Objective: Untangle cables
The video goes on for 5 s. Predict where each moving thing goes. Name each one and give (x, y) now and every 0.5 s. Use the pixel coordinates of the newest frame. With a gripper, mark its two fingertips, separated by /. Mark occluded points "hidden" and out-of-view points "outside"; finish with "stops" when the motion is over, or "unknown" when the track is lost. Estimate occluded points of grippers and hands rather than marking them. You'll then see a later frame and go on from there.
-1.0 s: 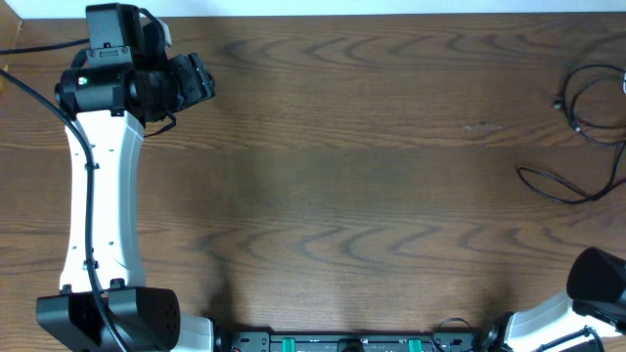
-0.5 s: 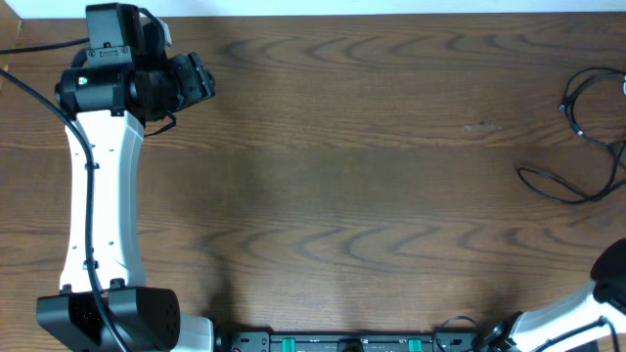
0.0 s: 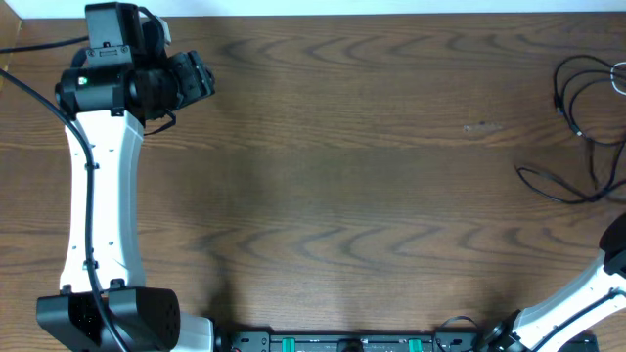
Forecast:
robot's left gripper: (178, 92)/(211, 78) (174, 75)/(208, 62) (164, 77)/(211, 61) stops
robot's right gripper: outside (602, 14)/outside (461, 37)/(519, 31) (453, 55)/(518, 42) (463, 68)/(529, 56) (478, 54)/(550, 42) (493, 118)/(563, 113) (479, 178)/(542, 176) (466, 194)/(522, 192) stops

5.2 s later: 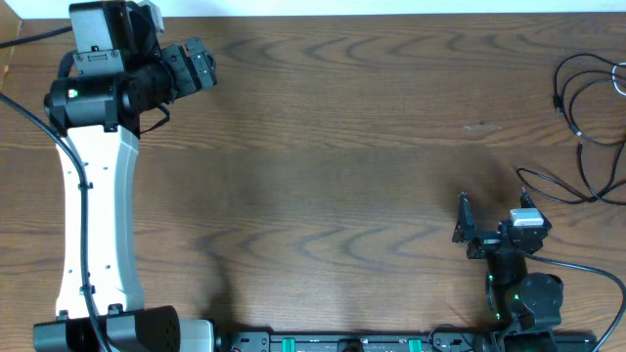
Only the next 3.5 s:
robot's left gripper: (164, 77)/(212, 61) (146, 79)/(199, 65) (156, 155)/(210, 152) (173, 191)/(224, 190) (176, 199)/(226, 198) stops

